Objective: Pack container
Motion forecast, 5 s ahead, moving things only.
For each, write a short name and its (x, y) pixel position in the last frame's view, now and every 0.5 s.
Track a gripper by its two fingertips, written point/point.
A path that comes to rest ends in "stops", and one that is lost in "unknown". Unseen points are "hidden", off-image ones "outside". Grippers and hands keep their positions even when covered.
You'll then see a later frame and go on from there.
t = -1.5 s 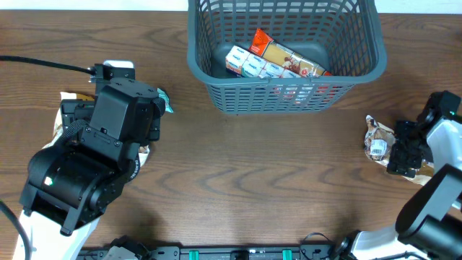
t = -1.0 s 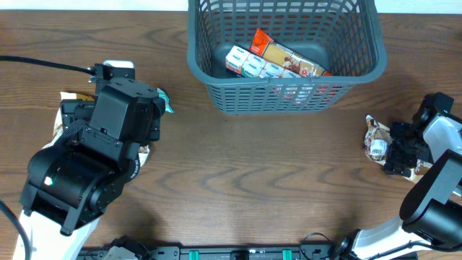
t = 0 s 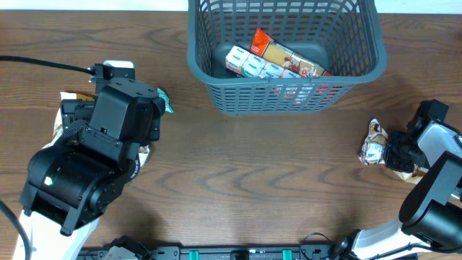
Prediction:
cream and brown snack pouch: (396, 155) (387, 98) (377, 41) (340, 12) (308, 28) (295, 43) (287, 50) stops
robot's left gripper: (88, 105)/(143, 106) (88, 105)/(143, 106) (88, 105)/(143, 106) (88, 105)/(143, 106) (88, 105)/(143, 106) (88, 105)/(143, 106) (88, 105)/(143, 106) (88, 105)/(143, 106) (88, 105)/(143, 106) (88, 105)/(143, 106) (98, 102)/(152, 104)
robot's right gripper: (389, 160)/(389, 160) (419, 94)/(419, 94) outside outside (297, 33)/(297, 33) (298, 56)/(298, 56) (285, 54)/(316, 57) outside outside outside outside

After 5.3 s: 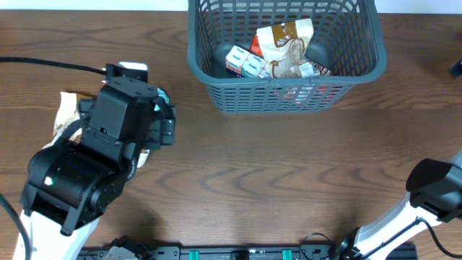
robot's left gripper: (113, 106)/(165, 111) (89, 87)/(143, 92) (12, 110)/(59, 92) (24, 124)/(57, 98) (39, 102)/(74, 85) (44, 116)/(60, 81) (71, 120)/(54, 84) (63, 132)/(40, 100) (60, 145)/(37, 119) (62, 145)/(41, 121) (71, 137)/(51, 112)
robot's right gripper: (461, 80)/outside (454, 85)/outside (452, 86)/outside (448, 86)/outside (445, 84)/outside (440, 82)/outside (437, 80)/outside (435, 79)/outside stops

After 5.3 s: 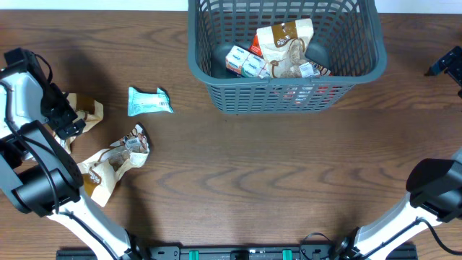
cream and brown snack pouch: (71, 123) (70, 123) (68, 124) (71, 118) (93, 81) (129, 58) (175, 43) (222, 29) (240, 36) (249, 48) (247, 52)
robot's left gripper: (78, 131)/(59, 105) (75, 138)/(57, 113) (80, 143)/(63, 120) (71, 131)/(71, 131) (88, 102)/(88, 102) (156, 28)/(156, 27) (229, 26)/(229, 26) (226, 4)/(226, 4) (239, 14)/(240, 13) (233, 16)/(264, 7) outside

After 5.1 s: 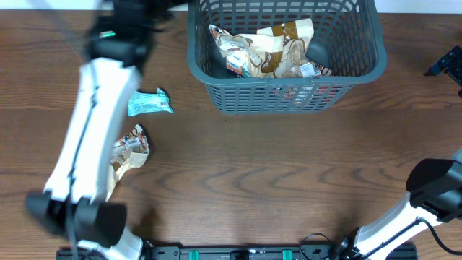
cream and brown snack pouch: (111, 164) (111, 164) (111, 164) (111, 164) (111, 164) (114, 167) (112, 169) (83, 90) (126, 25) (210, 3) (246, 13)
robot's left gripper: outside (51, 39)/(90, 5) (72, 133)/(69, 88) (118, 166)/(102, 135) (121, 177)/(101, 150) (126, 190)/(106, 164) (118, 182)/(117, 181) (101, 125)/(100, 122) outside outside outside

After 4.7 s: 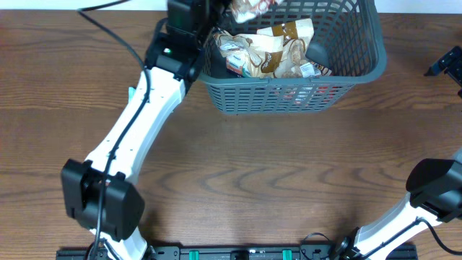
cream and brown snack pouch: (240, 4) (252, 21) (256, 32) (262, 43) (268, 48) stops
robot's left gripper: outside (243, 2)/(245, 1) (244, 26)/(250, 21) (236, 31)/(264, 12) outside (186, 14)/(235, 13) (146, 29)/(185, 1) (136, 65)/(139, 24) (144, 86)/(142, 50) (143, 101)/(141, 69) (145, 106)/(149, 75)

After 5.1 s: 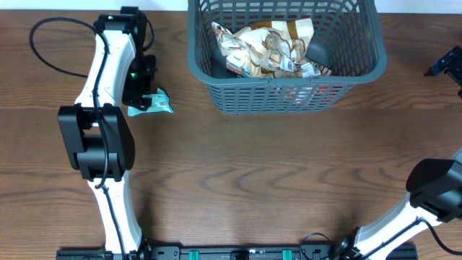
small teal packet: (149, 102) (149, 102) (149, 102) (149, 102) (149, 103) hidden hidden hidden hidden (240, 10) hidden
robot's left gripper: (146, 109)/(150, 79) (148, 109)/(154, 79) (151, 116)/(158, 88) (153, 118)/(160, 90) (156, 106)/(157, 103) (156, 98)/(157, 97) outside outside (250, 18)/(254, 17) (224, 23)/(250, 21) (219, 16)/(257, 16)

